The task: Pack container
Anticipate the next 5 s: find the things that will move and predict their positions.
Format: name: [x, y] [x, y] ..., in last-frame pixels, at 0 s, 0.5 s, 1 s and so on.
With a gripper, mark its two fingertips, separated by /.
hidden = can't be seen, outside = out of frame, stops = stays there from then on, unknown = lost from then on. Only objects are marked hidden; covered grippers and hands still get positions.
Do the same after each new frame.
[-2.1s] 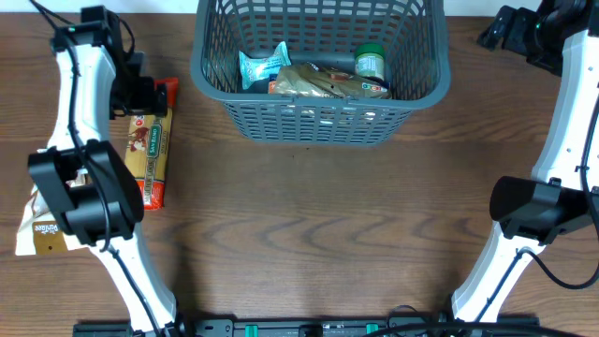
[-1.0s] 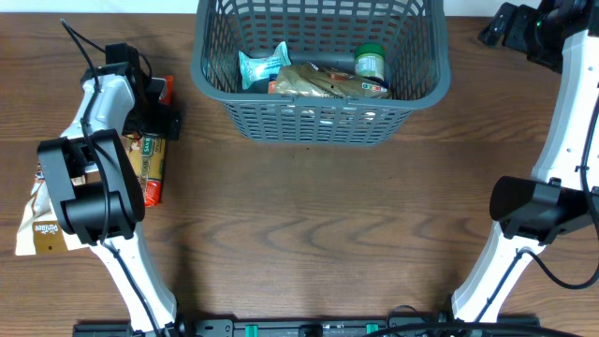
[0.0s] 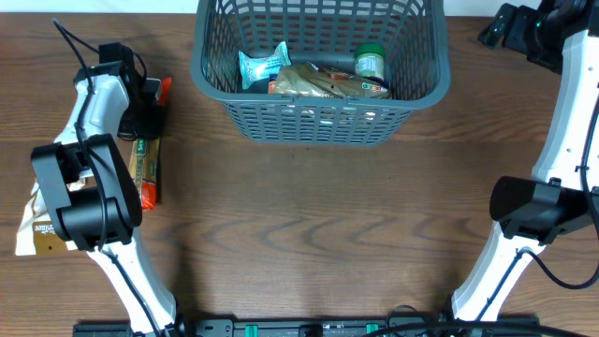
orange spaghetti packet: [150, 143] [177, 127] [242, 66] [307, 5] [309, 36] [302, 59] [301, 65] stops
robot's left gripper: [150, 136]/[154, 136] [127, 106]/[132, 106] outside outside/[314, 0] [317, 50]/[318, 55] [306, 38]/[316, 67] outside/[296, 22] [39, 17]/[114, 33] outside/[19, 148] [13, 193]/[70, 187] [29, 193]/[79, 191]

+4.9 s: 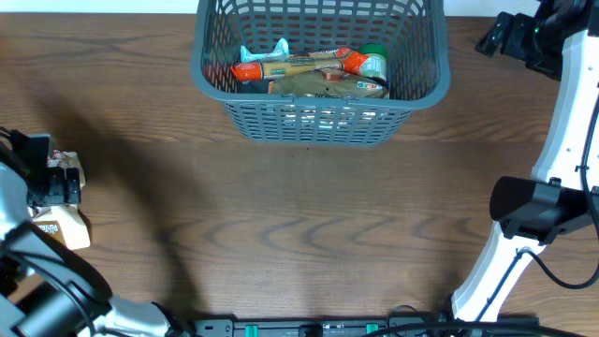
cream and brown snack pouch: [53, 203] [53, 203] [70, 194] [86, 184] [103, 110] [151, 63] [219, 62] [286, 62] stops
robot's left gripper: [25, 193]/[76, 190] [40, 197]/[86, 196] [58, 196]/[69, 196] [72, 187]/[74, 187] [87, 105]/[88, 105] outside [295, 4]/[295, 5] [271, 17]/[286, 61] outside/[249, 7] [77, 63]/[150, 74] [110, 154]/[171, 160]
robot's right gripper: [487, 48]/[536, 67] [487, 48]/[536, 66] [487, 48]/[536, 66] [487, 48]/[536, 66] [486, 49]/[536, 67] [486, 50]/[536, 66] [485, 53]/[536, 69] [485, 53]/[535, 69] outside/[545, 8] [504, 43]/[567, 56] [449, 96]/[510, 101]

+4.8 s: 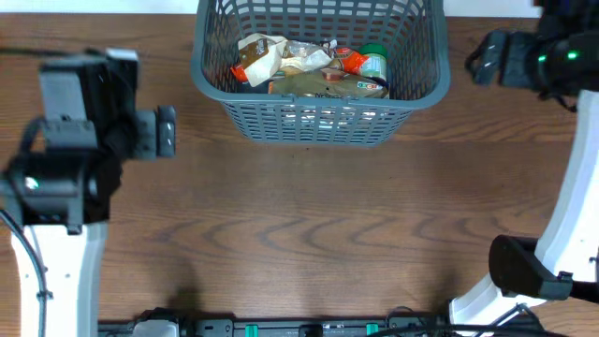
robot's left gripper: [100, 116]/[165, 123] [113, 179]/[174, 184] [110, 192]/[173, 196] [111, 192]/[174, 196] [113, 192]/[175, 196] [113, 192]/[175, 197] [113, 192]/[175, 197] [113, 192]/[175, 197] [112, 193]/[174, 197] [129, 221]/[188, 227] [131, 176]/[190, 178]
robot's right gripper: [472, 69]/[533, 78] [427, 138]/[489, 140] [422, 189]/[478, 192] [422, 190]/[478, 193] [435, 213]/[487, 217] [422, 184]/[473, 183] [412, 191]/[461, 186] stops

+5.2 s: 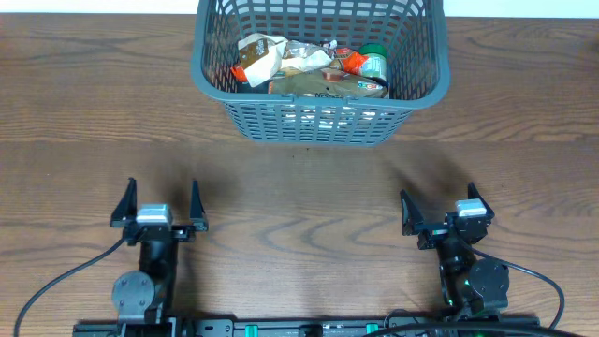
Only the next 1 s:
robot's left gripper: [139, 181]/[194, 182] [161, 185]/[212, 194] [166, 185]/[216, 195]

